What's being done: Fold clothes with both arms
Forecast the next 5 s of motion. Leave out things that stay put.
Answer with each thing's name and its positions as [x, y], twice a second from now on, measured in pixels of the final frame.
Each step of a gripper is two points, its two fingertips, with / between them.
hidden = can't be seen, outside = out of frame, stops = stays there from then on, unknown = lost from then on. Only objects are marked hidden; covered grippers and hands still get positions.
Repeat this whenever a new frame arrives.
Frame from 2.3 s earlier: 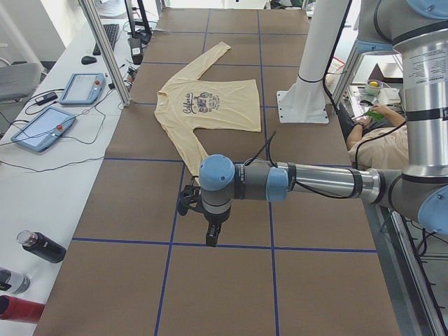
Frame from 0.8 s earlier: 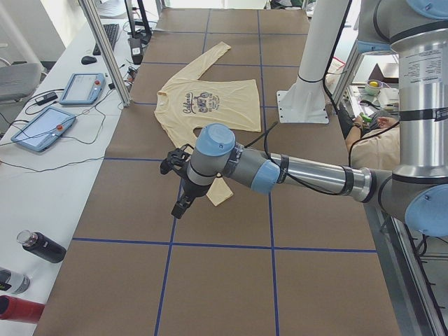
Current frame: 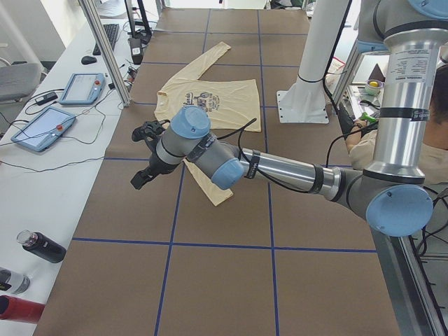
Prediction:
robot's left gripper: [138, 186]/[161, 173] [141, 189]/[164, 176] [145, 190]/[167, 177] [146, 192]/[168, 179] stops
robot's right gripper: [220, 4]/outside [218, 21]/[217, 15] [217, 36]/[216, 31] [220, 44]/[220, 38] [222, 46]/[222, 41] [222, 46]/[222, 42] [222, 45]/[222, 44] [220, 42]/[220, 42] [211, 38]/[211, 38] [193, 47]/[193, 47] [186, 69]/[186, 69]

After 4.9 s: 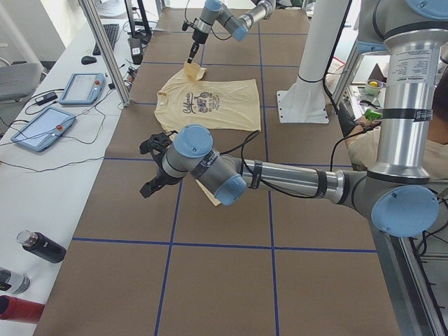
robot's left gripper: [148, 194]/[169, 180] [148, 194]/[169, 179] [148, 194]/[169, 179] [148, 194]/[169, 179] [150, 194]/[170, 180] [164, 190]/[179, 173] [184, 193]/[194, 175] [198, 195]/[205, 178] [206, 200]/[210, 186] [211, 204]/[215, 192] [214, 206]/[217, 195]
robot's right gripper: [188, 65]/[188, 65] [177, 92]/[177, 92] [180, 107]/[180, 107] [178, 111]/[180, 107] [172, 102]/[179, 93] [183, 79]/[187, 70] [202, 45]/[201, 36] [212, 22]/[210, 15] [215, 18]/[212, 11] stops

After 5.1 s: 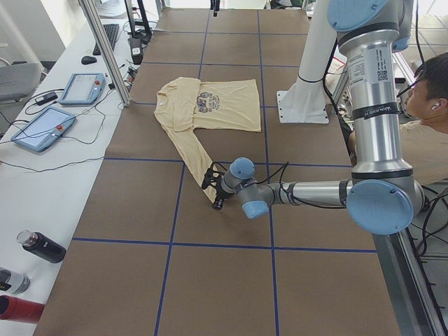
yellow long-sleeve shirt: [203, 118] [203, 118] [203, 118] [203, 116] [202, 113] [202, 110] [202, 107] stops
robot's left gripper: [214, 206]/[217, 195] [214, 206]/[217, 197] [215, 201]/[216, 200] [216, 186]/[216, 186] [204, 145]/[204, 144] [192, 103]/[192, 103] [186, 75]/[186, 75] [188, 64]/[188, 63] [193, 69]/[193, 68] [195, 68]/[192, 59] [197, 72]/[195, 60]

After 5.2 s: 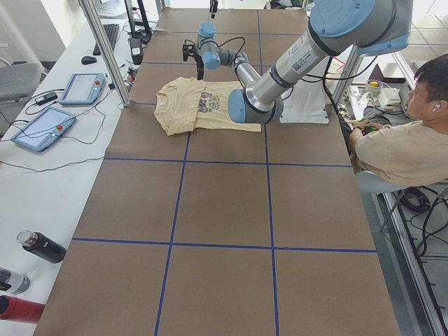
robot's left gripper: [199, 80]/[199, 67] [210, 100]/[212, 86] [228, 113]/[231, 99] [246, 126]/[248, 113] [256, 129]/[256, 118] [257, 132]/[257, 123] [257, 132]/[257, 125] [257, 131]/[257, 126] stops
robot's right gripper: [213, 19]/[211, 14] [216, 32]/[216, 27] [230, 49]/[230, 44] [243, 59]/[243, 54] stops

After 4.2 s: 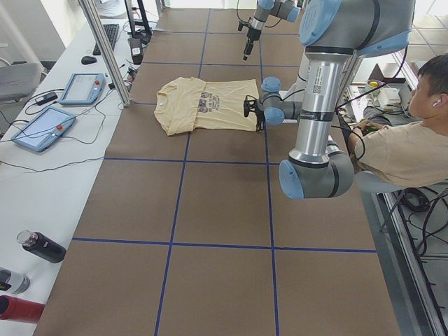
robot's right gripper: [244, 61]/[244, 55] [244, 61]/[245, 55] [245, 63]/[245, 57] [250, 73]/[250, 66] [254, 82]/[254, 76] [255, 83]/[255, 78] [252, 82]/[252, 77] [251, 83]/[251, 78] stops

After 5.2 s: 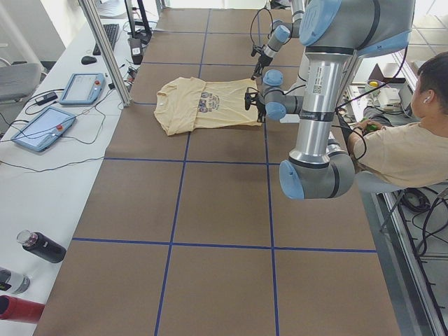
yellow long-sleeve shirt: [204, 104] [216, 101] [217, 103] [218, 105] [218, 107] [217, 108] [215, 109] stops
robot's left gripper: [259, 121]/[259, 121] [270, 103]/[270, 103] [282, 93]/[282, 93] [264, 103]/[264, 103] [238, 107]/[238, 107] [217, 107]/[217, 107] [202, 117]/[202, 117] [196, 129]/[196, 129] [194, 129]/[194, 129] [195, 123]/[198, 111] [202, 118]/[207, 104]
robot's right gripper: [252, 80]/[252, 80] [260, 67]/[260, 67] [272, 56]/[272, 56] [253, 63]/[253, 63] [231, 62]/[231, 61] [213, 64]/[213, 63] [205, 69]/[205, 69] [200, 77]/[200, 77] [198, 78]/[198, 77] [193, 71]/[196, 66] [193, 54]/[196, 48]

